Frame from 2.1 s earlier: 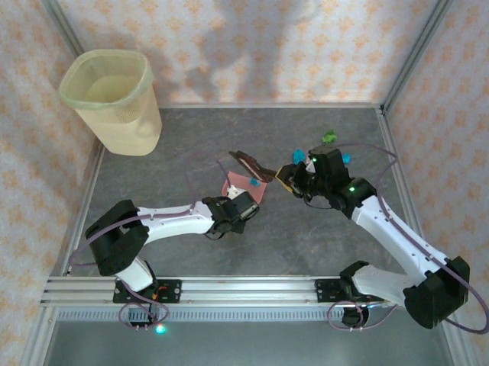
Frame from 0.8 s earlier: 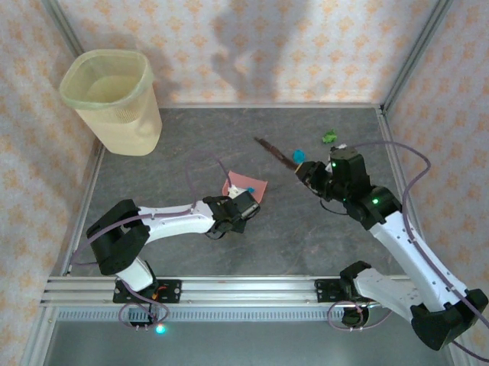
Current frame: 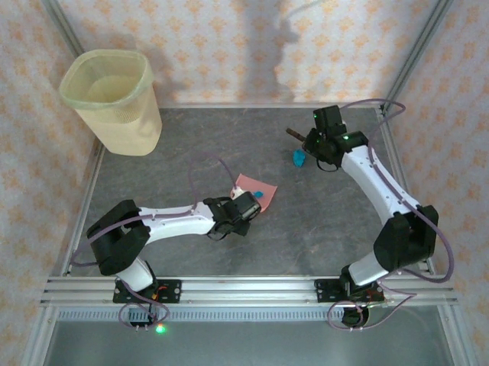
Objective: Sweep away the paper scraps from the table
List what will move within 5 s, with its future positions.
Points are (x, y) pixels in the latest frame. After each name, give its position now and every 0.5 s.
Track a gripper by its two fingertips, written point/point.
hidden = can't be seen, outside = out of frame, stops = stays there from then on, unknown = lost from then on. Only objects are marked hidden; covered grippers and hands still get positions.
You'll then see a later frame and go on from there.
pink dustpan: (253, 194) (258, 195) (258, 195) (258, 195) (258, 195) (257, 195) (252, 193) (235, 178) (184, 133) (136, 89) (126, 65)
brown hand brush: (307, 142) (288, 159) (283, 159) (275, 170) (267, 180) (278, 169) (289, 161) (287, 159) (266, 168) (251, 175) (247, 176)
small blue paper scrap: (258, 194) (261, 196) (261, 196) (261, 197) (261, 198) (260, 199) (255, 197) (239, 186) (191, 140) hidden hidden
large blue paper scrap: (299, 157) (287, 168) (273, 181) (267, 188) (261, 196) (260, 200) (256, 198) (241, 183) (193, 137) (143, 99) hidden
robot's left gripper: (237, 219)/(241, 221) (240, 220)/(244, 222) (240, 220)/(244, 222) (240, 220)/(244, 222) (240, 220)/(244, 222) (240, 220)/(244, 222) (237, 220)/(241, 222) (224, 209)/(228, 210) (184, 173)/(190, 173) (139, 128)/(144, 126) (136, 94)/(139, 90)
robot's right gripper: (310, 144)/(317, 149) (296, 161)/(303, 164) (298, 165)/(304, 170) (295, 170)/(300, 174) (289, 182)/(294, 187) (303, 171)/(308, 177) (304, 183)/(309, 186) (297, 180)/(302, 182) (284, 188)/(289, 189) (269, 195)/(275, 194) (269, 195)/(274, 195)

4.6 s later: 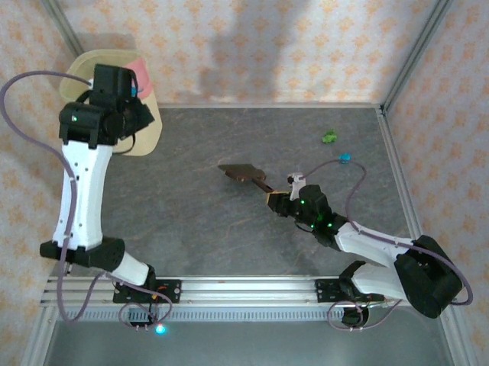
pink dustpan: (127, 81) (126, 61) (125, 43) (125, 54) (113, 40) (177, 73) (241, 106) (230, 163) (251, 195) (268, 202) (268, 203)
brown hand brush: (248, 176) (247, 176) (246, 175) (245, 176) (244, 177) (258, 167) (271, 158) (316, 149) (346, 138) (341, 137) (320, 144)
green paper scrap: (329, 136) (329, 136) (329, 136) (329, 136) (329, 136) (329, 136) (329, 136) hidden (329, 136) (321, 140) (308, 146)
robot's left gripper: (135, 119)/(140, 116) (133, 88)/(135, 83) (134, 64)/(134, 59) (135, 73)/(133, 67) (126, 60)/(124, 55) (157, 64)/(155, 59) (234, 147)/(237, 145) (214, 208)/(218, 208) (238, 227)/(242, 229) (247, 227)/(251, 229) (246, 228)/(250, 230)
robot's right gripper: (269, 195)/(275, 194) (268, 195)/(274, 194) (268, 194)/(273, 194) (267, 195)/(273, 194) (267, 196)/(272, 195) (267, 195)/(273, 194) (286, 185)/(292, 185) (320, 179)/(326, 181) (349, 160)/(356, 165) (335, 136)/(342, 140) (324, 140)/(332, 142)

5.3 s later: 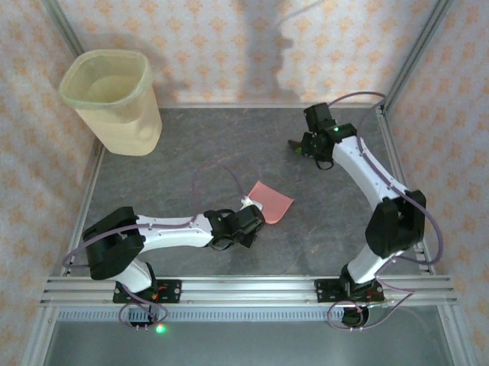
pink dustpan: (268, 204) (264, 202) (263, 199) stops
brown hand brush: (308, 148) (294, 168) (300, 167) (289, 180) (304, 170) (338, 152) (330, 154) (299, 162) (305, 156) (315, 177) (302, 185)
medium blue paper scrap: hidden hidden (345, 159) hidden (345, 159) (345, 159) hidden hidden (286, 181) (286, 181) (277, 185)
green paper scrap: (300, 150) (276, 181) (276, 180) (279, 184) (276, 190) (276, 191) (276, 191) (276, 191) (276, 191) (276, 192) hidden
robot's right gripper: (309, 150)/(317, 152) (306, 175)/(314, 178) (307, 172)/(315, 173) (295, 179)/(304, 179) (305, 187)/(314, 186) (350, 151)/(358, 155) (339, 154)/(346, 158) (296, 171)/(303, 174) (316, 164)/(324, 168) (319, 179)/(328, 181) (312, 186)/(321, 187)

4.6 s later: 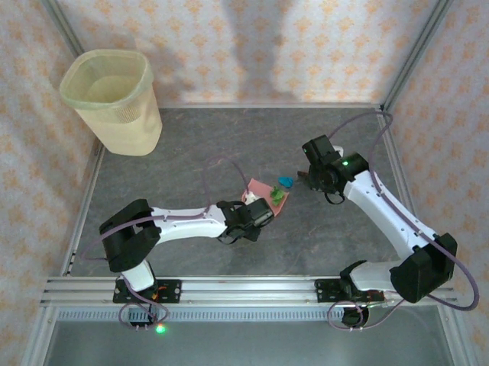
pink dustpan: (264, 200) (263, 196) (261, 194) (255, 193) (232, 178) (187, 141) (140, 104) (130, 83) (131, 68) (136, 62) (136, 57)
brown hand brush: (315, 178) (299, 186) (287, 193) (294, 181) (296, 160) (269, 164) (246, 168) (243, 169) stops
medium blue paper scrap: (286, 181) (274, 186) (267, 189) hidden (238, 176) (193, 137) (144, 99) hidden hidden hidden hidden
green paper scrap: (277, 194) hidden hidden hidden (240, 183) (196, 146) (151, 108) hidden hidden hidden hidden
robot's left gripper: (248, 224)/(252, 226) (252, 223)/(256, 225) (246, 218)/(250, 220) (242, 219)/(246, 221) (229, 212)/(233, 214) (195, 185)/(200, 185) (145, 147)/(151, 146) (124, 112)/(129, 109) (135, 97)/(138, 93) (146, 86)/(148, 81) (142, 81)/(142, 76)
robot's right gripper: (319, 181)/(327, 182) (311, 189)/(319, 190) (300, 204)/(308, 204) (310, 199)/(319, 199) (311, 178)/(318, 179) (286, 184)/(293, 185) (261, 190)/(268, 190) stops

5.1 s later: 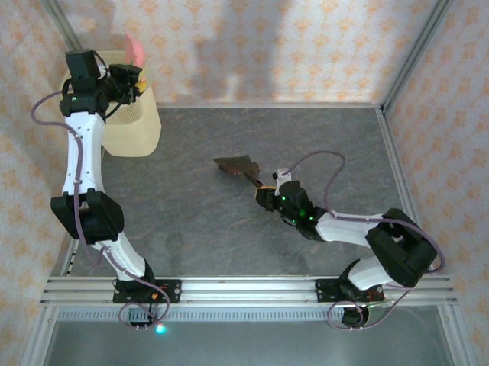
pink dustpan: (135, 56) (130, 50) (129, 42) (171, 56) (236, 123) (233, 141) (230, 160) (229, 171) stops
brown hand brush: (241, 169) (241, 169) (243, 168) (255, 163) (281, 154) (282, 157) (283, 160) (283, 162) (278, 163) stops
robot's left gripper: (143, 79)/(143, 74) (140, 69)/(139, 64) (133, 65)/(131, 60) (183, 92)/(184, 88) (222, 170)/(227, 170) (218, 199)/(223, 199) (224, 202)/(228, 202) (228, 194)/(232, 194) (220, 195)/(240, 193) (198, 190)/(219, 186) (149, 191)/(172, 179)
robot's right gripper: (258, 190)/(265, 189) (258, 190)/(265, 189) (258, 190)/(265, 189) (269, 186)/(275, 186) (291, 181)/(298, 181) (294, 180)/(301, 182) (292, 179)/(299, 180) (285, 183)/(292, 184) (279, 183)/(287, 183) (275, 187)/(289, 189) (315, 173)/(330, 184)

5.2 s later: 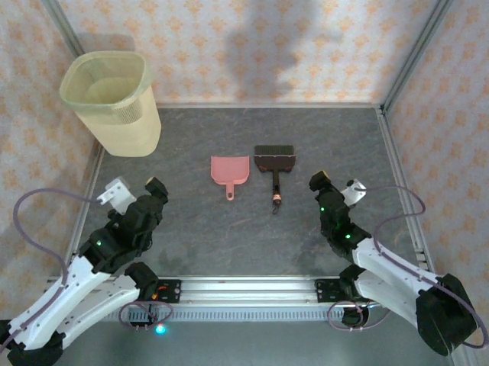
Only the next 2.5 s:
robot's left gripper: (126, 199)/(152, 181) (115, 195)/(143, 177) (120, 187)/(146, 174) (125, 180)/(151, 169) (135, 174)/(161, 167) (141, 174)/(168, 169)
robot's right gripper: (324, 173)/(342, 190) (334, 166)/(355, 184) (340, 153)/(365, 166) (330, 166)/(357, 171) (332, 174)/(358, 181) (335, 163)/(361, 171)

